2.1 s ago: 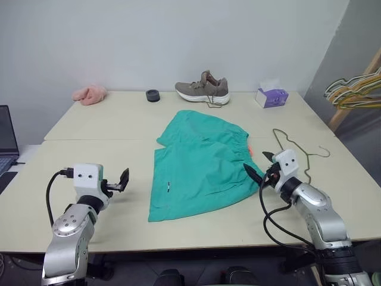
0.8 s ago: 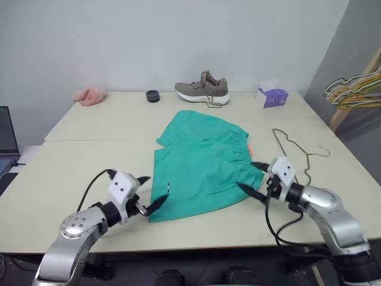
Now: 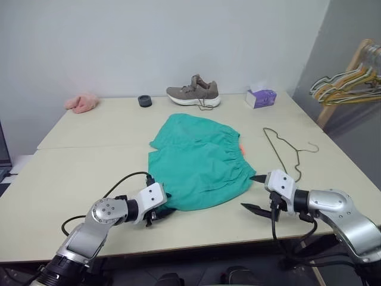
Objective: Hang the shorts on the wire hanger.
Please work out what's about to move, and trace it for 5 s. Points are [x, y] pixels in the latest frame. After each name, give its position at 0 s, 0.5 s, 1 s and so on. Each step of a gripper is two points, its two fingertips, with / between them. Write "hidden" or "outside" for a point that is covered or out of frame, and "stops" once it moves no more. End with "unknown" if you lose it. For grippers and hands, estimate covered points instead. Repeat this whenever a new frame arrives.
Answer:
teal shorts: [196, 164] [190, 157] [183, 164] [179, 203] [180, 207] [181, 212] [181, 215] [179, 216] stops
green wire hanger: [289, 151] [282, 148] [283, 148] [285, 150] [286, 149] [287, 149] [286, 149] [288, 149] [261, 146] [205, 148] [187, 161]
left gripper: [177, 209]/[171, 195] [166, 181]/[164, 176] [151, 207]/[149, 204] [138, 278]/[136, 275] [151, 242]/[146, 234] [167, 198]/[158, 182] [179, 174]/[169, 153] [180, 175]/[170, 153] [168, 164]/[155, 147] [153, 168]/[141, 155] [157, 198]/[151, 186]
right gripper: [240, 204]/[249, 178] [233, 187]/[236, 163] [232, 183]/[231, 179] [245, 228]/[245, 224] [255, 206]/[262, 201] [268, 177]/[282, 168] [281, 162]/[295, 153] [288, 167]/[293, 164] [271, 163]/[273, 161] [237, 154]/[237, 152] [222, 158]/[222, 156]

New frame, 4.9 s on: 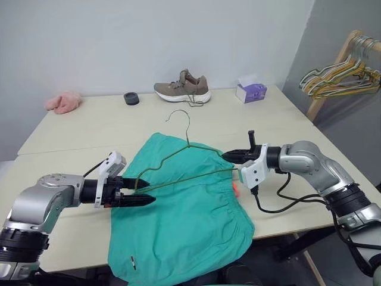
teal shorts: [177, 215] [177, 215] [177, 215] [177, 215] [177, 215] [177, 215] [177, 215] [177, 215] [177, 215] [176, 216] [168, 217]
green wire hanger: [187, 160] [189, 164] [195, 175] [200, 183] [201, 184] [201, 182] [201, 182] [201, 181] [234, 173] [277, 188] [272, 202]
left gripper: [156, 199]/[150, 184] [159, 194]/[157, 191] [160, 198]/[158, 195] [161, 203]/[160, 200] [162, 204]/[161, 201] [164, 204]/[162, 201] [164, 204]/[163, 201] [167, 206]/[166, 195] [149, 185]/[143, 176] [156, 190]/[148, 179] [157, 175]/[147, 156]
right gripper: [221, 157]/[221, 155] [222, 163]/[222, 159] [240, 185]/[239, 163] [236, 195]/[236, 188] [235, 199]/[236, 192] [238, 208]/[236, 192] [232, 202]/[232, 194] [232, 202]/[232, 199] [258, 208]/[258, 205] [290, 238]/[291, 235] [288, 253]/[289, 250]

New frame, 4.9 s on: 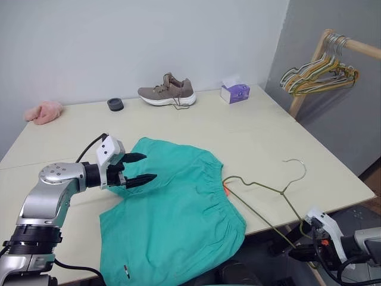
teal shorts: [168, 217] [168, 217] [166, 216] [167, 215] [167, 214] [167, 214] [167, 214] [166, 213] [165, 213] [162, 213] [161, 213]
green wire hanger: [273, 202] [267, 200] [256, 193] [258, 187] [260, 178] [248, 177] [230, 172] [212, 164] [198, 164] [189, 165] [187, 158]
left gripper: [157, 175]/[147, 156] [157, 176]/[145, 155] [156, 173]/[145, 153] [156, 173]/[145, 153] [156, 172]/[143, 151] [156, 169]/[143, 149] [156, 168]/[143, 148] [157, 165]/[149, 142] [160, 177]/[155, 150] [166, 186]/[159, 162] [165, 182]/[161, 168]
right gripper: [288, 254]/[289, 251] [288, 250]/[289, 247] [274, 238]/[276, 235] [275, 234]/[277, 231] [273, 224]/[274, 221] [258, 222]/[260, 219] [237, 210]/[238, 207] [236, 193]/[237, 190] [232, 185]/[232, 182] [226, 185]/[227, 181] [223, 202]/[227, 190]

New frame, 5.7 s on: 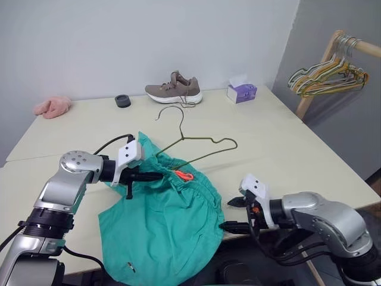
teal shorts: [160, 212] [163, 210] [168, 208] [177, 208] [185, 209] stops
green wire hanger: [184, 148] [181, 143] [177, 140] [178, 150] [182, 160] [181, 153] [180, 155] [176, 158] [172, 163] [170, 170] [171, 173]
left gripper: [164, 177]/[163, 175] [162, 172]/[160, 170] [160, 171]/[158, 169] [156, 179]/[155, 177] [151, 184]/[149, 182] [153, 181]/[151, 178] [150, 181]/[149, 179] [148, 182]/[147, 179] [145, 184]/[144, 182] [144, 189]/[143, 187] [142, 191]/[141, 189]
right gripper: [218, 226]/[227, 203] [215, 209]/[221, 197] [221, 187]/[222, 185] [230, 174]/[231, 172] [236, 169]/[236, 167] [236, 174]/[237, 172] [235, 173]/[236, 171] [234, 175]/[236, 173] [234, 178]/[235, 175] [235, 174]/[236, 171] [230, 168]/[231, 165]

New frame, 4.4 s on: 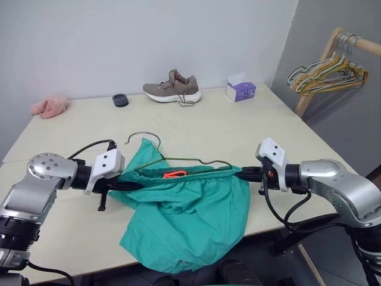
teal shorts: [185, 209] [185, 209] [185, 208] [186, 210] [186, 211] [188, 210] [195, 206] [252, 193] [334, 172] [357, 168] [359, 169]
green wire hanger: [168, 167] [172, 174] [172, 173] [180, 176] [186, 176] [189, 173] [220, 163] [287, 151] hidden hidden hidden
left gripper: [144, 187]/[143, 185] [143, 192]/[141, 189] [144, 191]/[143, 189] [152, 193]/[151, 191] [157, 193]/[156, 191] [158, 192]/[151, 173] [144, 167]/[133, 152] [197, 170]/[192, 145] [228, 166]/[224, 138] [242, 168]/[238, 136] [246, 175]/[245, 142]
right gripper: [234, 175]/[235, 173] [232, 169]/[234, 166] [227, 173]/[229, 164] [229, 189]/[234, 167] [220, 189]/[227, 169] [218, 187]/[222, 180] [239, 195]/[241, 191] [293, 191]/[296, 188] outside outside outside

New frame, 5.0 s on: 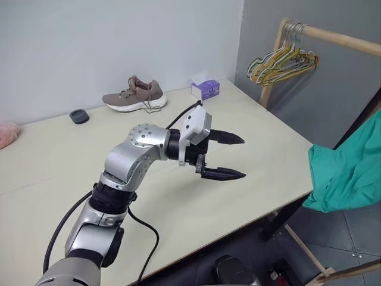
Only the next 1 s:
left gripper: [246, 175]/[245, 142] [246, 174]/[245, 140] [233, 167]/[226, 138]

